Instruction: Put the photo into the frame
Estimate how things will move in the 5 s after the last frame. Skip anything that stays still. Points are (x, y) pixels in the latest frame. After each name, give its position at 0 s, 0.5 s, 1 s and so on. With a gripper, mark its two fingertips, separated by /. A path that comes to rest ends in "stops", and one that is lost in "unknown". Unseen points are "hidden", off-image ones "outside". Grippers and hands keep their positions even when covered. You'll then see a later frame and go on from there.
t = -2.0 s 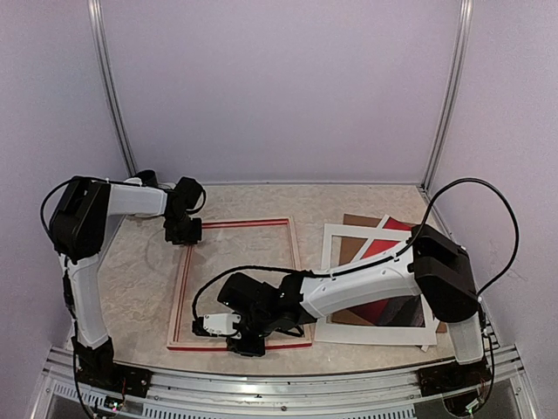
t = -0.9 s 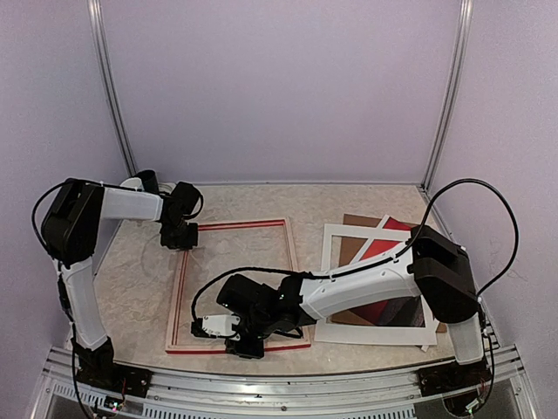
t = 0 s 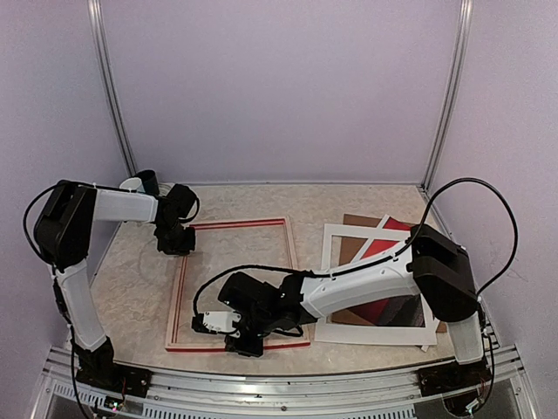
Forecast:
red and wood picture frame: (236, 274) (237, 269) (237, 265) (240, 257) (244, 252) (247, 250) (239, 257) (235, 260) stops
robot's left gripper: (180, 255)/(187, 255) (182, 254)/(188, 254) (182, 253)/(188, 253) (181, 259)/(188, 259) (183, 253)/(192, 252) (174, 244)/(183, 242) (174, 239)/(184, 236) (177, 231)/(190, 226) (196, 223)/(213, 217) (264, 224)/(285, 220) (311, 271)/(332, 273)
robot's right gripper: (229, 345)/(229, 341) (228, 336)/(229, 332) (227, 333)/(228, 329) (225, 316)/(226, 312) (226, 297)/(227, 294) (224, 302)/(226, 298) (214, 321)/(215, 316) (210, 321)/(214, 303) (283, 228)/(311, 217) (375, 245)/(403, 260) (402, 267)/(428, 286)

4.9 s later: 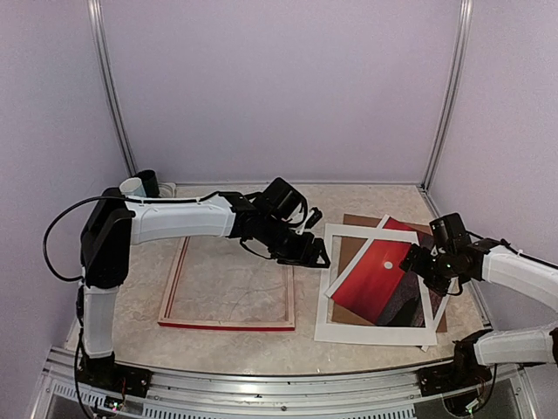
white mat border: (373, 278) (373, 278) (373, 278) (373, 278) (373, 278) (364, 263) (361, 256) (359, 251) (356, 248) (352, 244) (347, 241)
red sunset photo: (400, 271) (400, 271) (400, 271) (400, 271) (399, 271) (389, 257) (385, 252) (383, 247) stops
brown backing board: (388, 267) (388, 267) (388, 267) (388, 267) (387, 266) (379, 252) (375, 246) (373, 242) stops
robot's left gripper: (308, 264)/(329, 266) (320, 298)/(340, 304) (319, 305)/(339, 312) (320, 301)/(341, 306) (318, 295)/(340, 299) (301, 271)/(323, 272) (307, 274)/(328, 278) (315, 288)/(336, 292) (318, 289)/(339, 293) stops
robot's right gripper: (401, 264)/(428, 283) (411, 284)/(436, 307) (413, 300)/(439, 323) (413, 301)/(439, 323) (404, 308)/(432, 328) (392, 293)/(419, 315) (381, 277)/(406, 300) (387, 294)/(413, 316) (388, 289)/(409, 312) (388, 276)/(404, 299) (389, 261)/(403, 282)

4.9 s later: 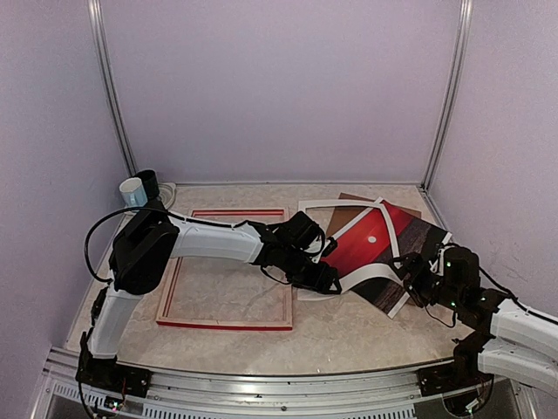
robot's left gripper: (320, 290)/(340, 294) (322, 290)/(341, 294) (322, 290)/(341, 294) (321, 291)/(340, 295) (315, 290)/(335, 294) (275, 212)/(295, 207) (202, 199)/(223, 191) (200, 209)/(220, 202) (196, 214)/(216, 208) (197, 213)/(217, 208) (200, 198)/(220, 191)
robot's right gripper: (389, 261)/(403, 282) (400, 250)/(410, 270) (393, 256)/(406, 275) (397, 250)/(407, 264) (403, 234)/(403, 234) (394, 195)/(401, 205) (369, 207)/(386, 220) (368, 211)/(386, 222) (368, 218)/(384, 228) (368, 218)/(384, 228) (366, 217)/(390, 231)

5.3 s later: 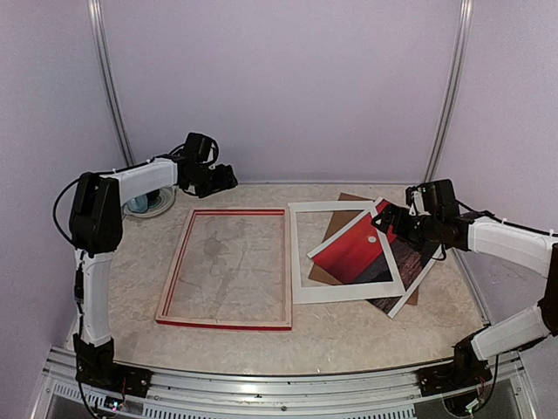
white mat border: (339, 245) (339, 245) (339, 245) (339, 245) (340, 246) (343, 250) (345, 254) (347, 257) (347, 257) (347, 255) (350, 245)
robot's left gripper: (217, 191)/(238, 184) (279, 222)/(302, 220) (313, 254)/(336, 257) (324, 274)/(345, 277) (333, 289)/(353, 292) (341, 296)/(360, 300) (346, 300)/(364, 304) (350, 305)/(368, 309) (351, 306)/(369, 309) (352, 306)/(369, 309) (339, 286)/(358, 286)
robot's right gripper: (373, 221)/(398, 235) (383, 236)/(406, 251) (388, 267)/(411, 284) (389, 276)/(411, 295) (388, 275)/(409, 294) (394, 277)/(416, 296) (402, 282)/(424, 303) (401, 281)/(423, 303) (405, 266)/(424, 286) (405, 270)/(414, 281) (410, 266)/(410, 266)

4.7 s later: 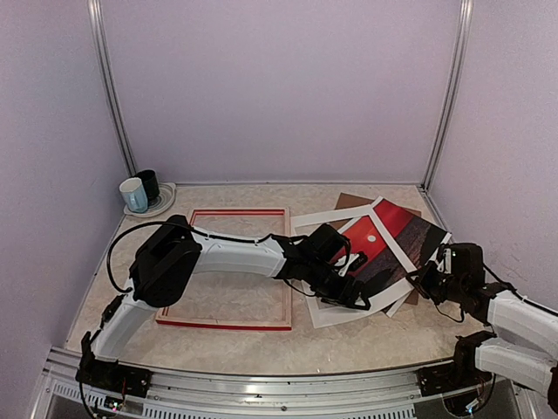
white mat border: (347, 255) (353, 236) (324, 202) (271, 158) (257, 220) (249, 255) (236, 257) (230, 256) stops
brown backing board: (373, 242) (375, 239) (376, 236) (376, 232) stops
robot's left gripper: (350, 305)/(368, 308) (321, 238)/(342, 233) (197, 208)/(221, 193) (155, 239)/(178, 222) (145, 253)/(168, 234) (154, 271)/(175, 253) (156, 278)/(174, 260) (157, 278)/(174, 260) (158, 278)/(176, 260) (159, 267)/(175, 248) (162, 245)/(178, 224)
robot's right gripper: (408, 275)/(410, 276) (412, 235)/(412, 235) (359, 168)/(359, 168) (299, 106)/(299, 106) (311, 217)/(311, 217) (306, 251)/(306, 251) (272, 267)/(272, 267) (258, 274)/(259, 275) (241, 273)/(254, 284) (249, 286)/(276, 299) (266, 278)/(300, 285)

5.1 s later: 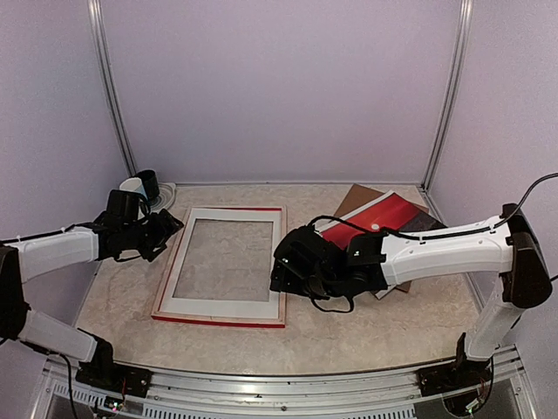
robot's left gripper: (165, 245)/(182, 225) (197, 240)/(221, 224) (222, 241)/(250, 230) (260, 253)/(288, 250) (289, 253)/(316, 254) (291, 258)/(318, 261) (287, 259)/(314, 262) (284, 256)/(310, 260) (276, 255)/(302, 258) stops
robot's right gripper: (274, 273)/(306, 280) (349, 231)/(382, 246) (397, 242)/(423, 264) (418, 243)/(441, 267) (429, 247)/(450, 271) (435, 239)/(455, 262) (433, 232)/(452, 254) (433, 229)/(450, 251) (433, 226)/(445, 244) (435, 238)/(438, 243) (435, 237)/(435, 237)

